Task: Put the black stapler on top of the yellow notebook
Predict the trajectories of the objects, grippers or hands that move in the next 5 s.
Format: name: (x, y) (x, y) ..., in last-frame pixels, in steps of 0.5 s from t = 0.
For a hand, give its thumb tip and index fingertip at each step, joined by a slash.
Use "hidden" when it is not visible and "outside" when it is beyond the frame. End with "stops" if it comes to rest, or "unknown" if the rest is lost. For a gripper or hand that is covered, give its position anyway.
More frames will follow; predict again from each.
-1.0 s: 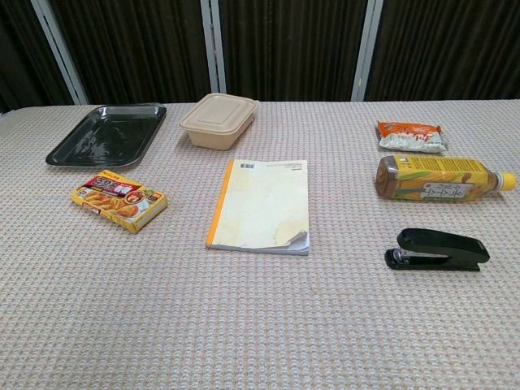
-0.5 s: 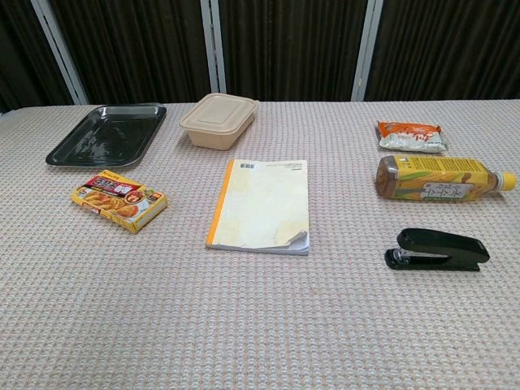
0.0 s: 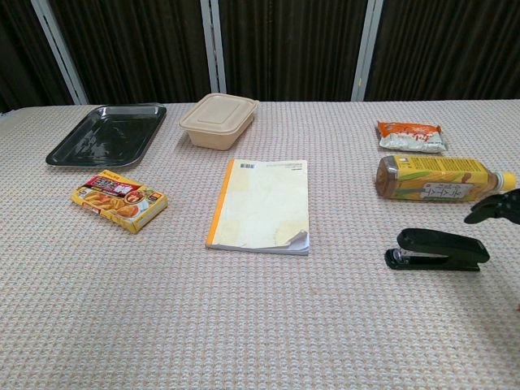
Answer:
black stapler: (437, 250) (437, 250) (437, 250) (438, 253) (435, 245) (386, 235) (324, 218) (268, 209) (237, 210) (244, 204) (255, 202)
right robot hand: (518, 308)/(465, 221) (473, 288)/(430, 215) (445, 280)/(413, 232) (432, 264)/(425, 238) (425, 253)/(422, 226) (379, 245)/(374, 218) (318, 229)/(310, 201) (259, 219)/(251, 193) (228, 219)/(220, 194) (235, 212)/(226, 188) (247, 210)/(238, 187)

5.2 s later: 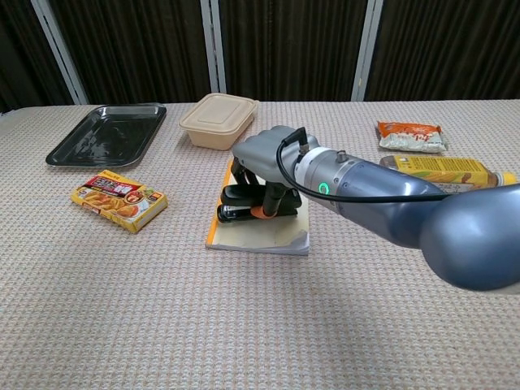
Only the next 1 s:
right robot hand: (251, 211)/(242, 188) (257, 210)/(222, 158) (333, 173)/(288, 97)

